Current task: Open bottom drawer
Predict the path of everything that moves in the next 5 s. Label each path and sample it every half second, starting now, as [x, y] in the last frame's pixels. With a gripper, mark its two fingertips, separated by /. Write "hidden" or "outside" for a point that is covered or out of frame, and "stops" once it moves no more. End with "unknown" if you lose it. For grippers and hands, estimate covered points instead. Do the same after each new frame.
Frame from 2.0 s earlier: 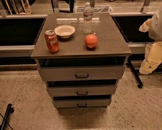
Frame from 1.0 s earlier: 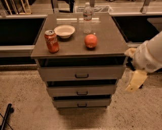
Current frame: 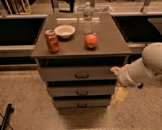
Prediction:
white robot gripper with yellowish fingers: [111, 70]/[112, 103] [102, 79]/[102, 110] [97, 87]/[97, 114] [94, 91]/[95, 117] [94, 93]/[96, 118] [94, 95]/[97, 119] [93, 98]/[97, 121] [94, 98]/[99, 120] [98, 97]/[104, 119] [100, 96]/[106, 116] [101, 97]/[106, 114]

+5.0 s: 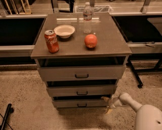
grey drawer with black handle: [82, 102] [82, 102] [82, 102] [82, 102] [82, 103] [82, 105] [82, 106] stops
white robot gripper with yellowish fingers: [101, 97]/[106, 114] [101, 99]/[105, 113] [102, 95]/[107, 115] [100, 97]/[104, 113] [100, 100]/[103, 112] [100, 104]/[102, 111] [100, 103]/[102, 111] [101, 97]/[105, 114] [102, 96]/[106, 116] [102, 98]/[108, 118] [102, 101]/[107, 121]

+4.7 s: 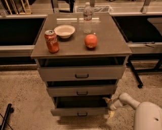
grey drawer with black handle: [82, 106] [82, 106] [82, 106] [82, 108] [83, 113] stops
white robot gripper with yellowish fingers: [103, 98]/[108, 119] [101, 102]/[107, 122] [99, 106]/[105, 125] [100, 110]/[103, 125] [104, 119]/[107, 127] [103, 109]/[111, 129] [101, 107]/[108, 125] [99, 110]/[102, 119] [98, 113]/[100, 117] [98, 116]/[98, 118] [98, 119]/[98, 121]

